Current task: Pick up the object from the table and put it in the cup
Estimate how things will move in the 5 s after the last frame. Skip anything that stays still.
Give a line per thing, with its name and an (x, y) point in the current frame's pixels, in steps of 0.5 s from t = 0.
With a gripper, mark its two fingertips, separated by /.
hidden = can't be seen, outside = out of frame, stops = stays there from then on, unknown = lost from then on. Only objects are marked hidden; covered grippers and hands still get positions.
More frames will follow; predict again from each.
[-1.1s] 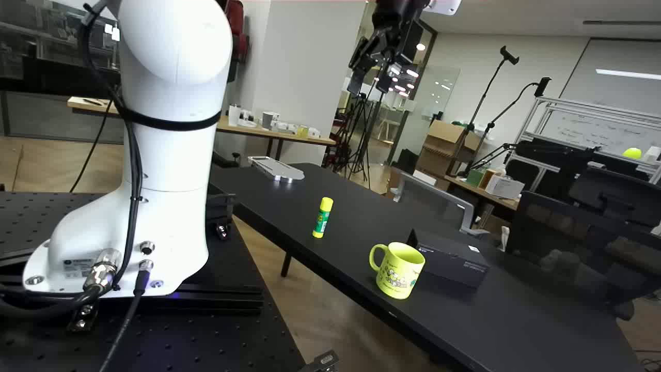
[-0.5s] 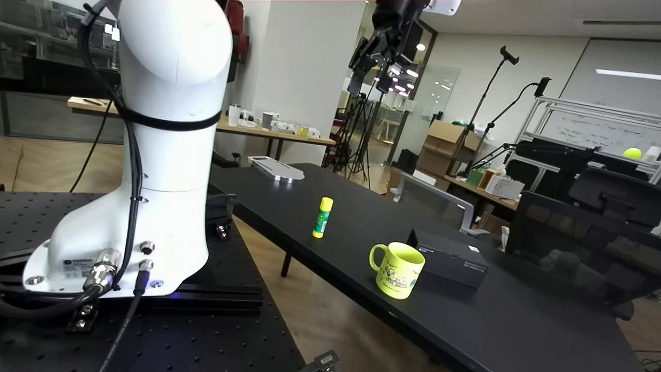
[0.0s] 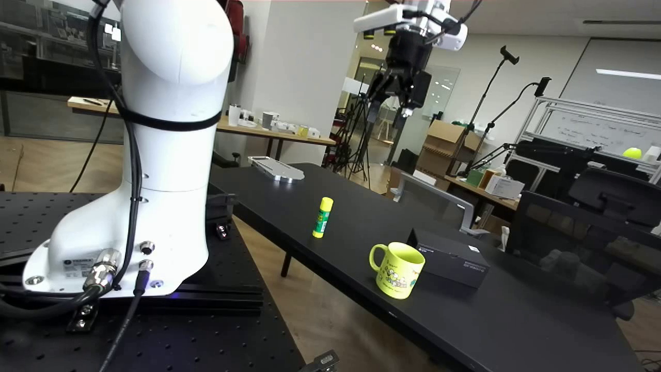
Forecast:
green and yellow glue stick: (322, 217) (322, 217) (322, 217) (322, 217) (322, 217) (322, 217) (322, 217) (327, 213) (350, 201) (394, 198) (421, 209)
gripper: (397, 129)/(372, 122) (374, 174)/(353, 163) (359, 186)/(340, 175) (359, 189)/(340, 178) (347, 204)/(330, 190) (336, 216)/(319, 202) (332, 217)/(317, 204) (330, 213)/(323, 207) (353, 191)/(346, 186) (408, 188)/(400, 183) (432, 199)/(423, 193)

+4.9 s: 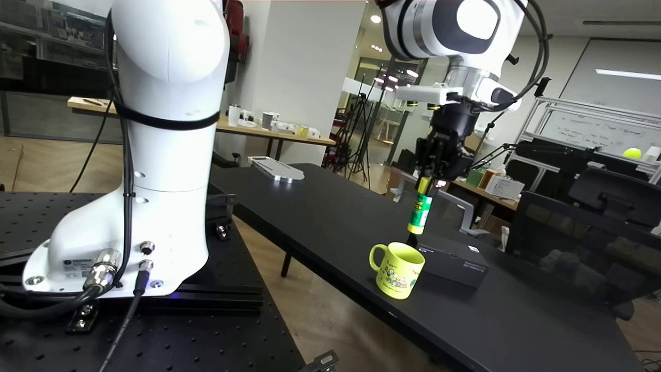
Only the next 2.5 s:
green and yellow glue stick: (421, 206) (419, 219) (417, 232) (419, 240) (408, 251) (398, 265)
gripper: (432, 196)/(422, 190) (432, 210)/(423, 204) (428, 224)/(419, 217) (433, 232)/(424, 223) (427, 238)/(413, 225) (431, 235)/(407, 213)

